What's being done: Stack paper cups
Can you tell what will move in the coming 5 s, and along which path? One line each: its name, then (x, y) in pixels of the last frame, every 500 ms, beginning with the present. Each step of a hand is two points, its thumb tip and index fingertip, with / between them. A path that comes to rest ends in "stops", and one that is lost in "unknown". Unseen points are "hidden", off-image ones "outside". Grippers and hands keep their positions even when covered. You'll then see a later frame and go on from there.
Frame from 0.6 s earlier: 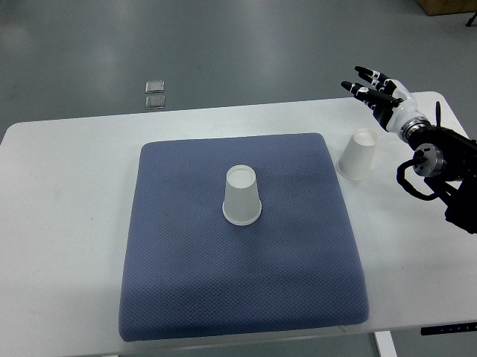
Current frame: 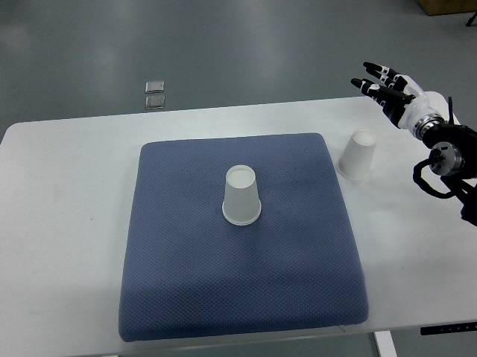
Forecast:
white paper cup: (357, 155) (357, 155) (357, 155) (357, 155) (357, 155) (357, 154) (356, 149) (355, 144) (328, 92) (268, 113) (241, 138)
black and white robot hand: (364, 89)/(352, 81) (361, 107)/(350, 91) (358, 125)/(349, 101) (357, 143)/(347, 112) (360, 156)/(346, 128) (367, 156)/(351, 128) (365, 149)/(351, 124) (364, 142)/(351, 119) (342, 89)/(325, 64) (283, 105)/(258, 82) (256, 127)/(226, 107)

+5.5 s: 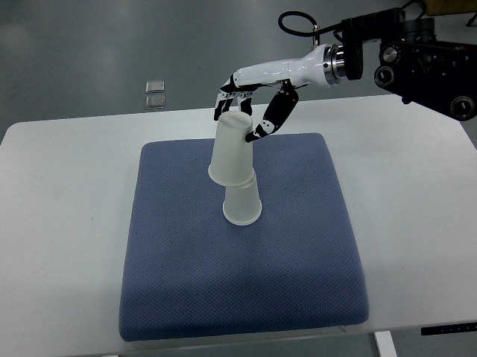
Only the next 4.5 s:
white paper cup: (232, 150) (234, 152) (236, 153) (238, 154) (239, 156) (241, 158) (243, 166) (241, 193) stops
black and white robot hand: (247, 138)/(215, 119) (248, 140)/(217, 121) (250, 142)/(219, 123) (252, 142)/(221, 124) (253, 146)/(222, 127) (256, 149)/(224, 130) (261, 148)/(228, 128) (276, 130)/(248, 105) (320, 91)/(314, 65) (360, 96)/(350, 92)

